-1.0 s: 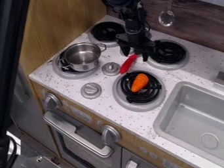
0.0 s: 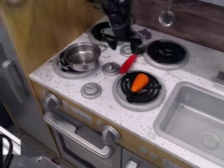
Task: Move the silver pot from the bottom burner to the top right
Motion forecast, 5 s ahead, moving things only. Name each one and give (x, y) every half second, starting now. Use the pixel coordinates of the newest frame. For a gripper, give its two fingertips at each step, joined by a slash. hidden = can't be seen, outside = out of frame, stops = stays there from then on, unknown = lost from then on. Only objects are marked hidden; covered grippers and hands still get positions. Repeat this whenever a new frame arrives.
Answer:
silver pot: (83, 57) (83, 57) (83, 57) (82, 57) (82, 56) (100, 53) (130, 50) (149, 50) (163, 52) (171, 53) (178, 54)
black robot gripper: (114, 49)/(134, 53) (97, 49)/(117, 52) (85, 60)/(104, 63) (84, 63)/(99, 68) (90, 63)/(97, 67) (110, 63)/(113, 66) (139, 61)/(141, 64) (156, 61)/(158, 65) (167, 64)/(168, 67) (171, 64)/(170, 67) (174, 64)/(172, 67)

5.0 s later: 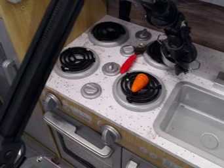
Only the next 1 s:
black robot gripper: (174, 64)/(172, 67) (170, 52)/(176, 62) (155, 51)/(171, 63)

